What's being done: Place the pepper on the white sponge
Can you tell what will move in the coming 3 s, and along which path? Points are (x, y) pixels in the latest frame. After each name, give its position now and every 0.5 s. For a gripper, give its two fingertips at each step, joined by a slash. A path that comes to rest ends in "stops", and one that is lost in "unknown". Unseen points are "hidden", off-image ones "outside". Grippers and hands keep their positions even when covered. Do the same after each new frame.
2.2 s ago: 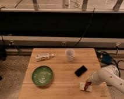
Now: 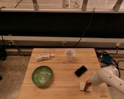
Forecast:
robot's right gripper: (89, 86)/(86, 82) (89, 86)/(85, 82) (89, 86)/(86, 83) (88, 86)/(86, 84) (92, 89)/(82, 81) (94, 90)/(81, 80) (94, 90)/(81, 80)

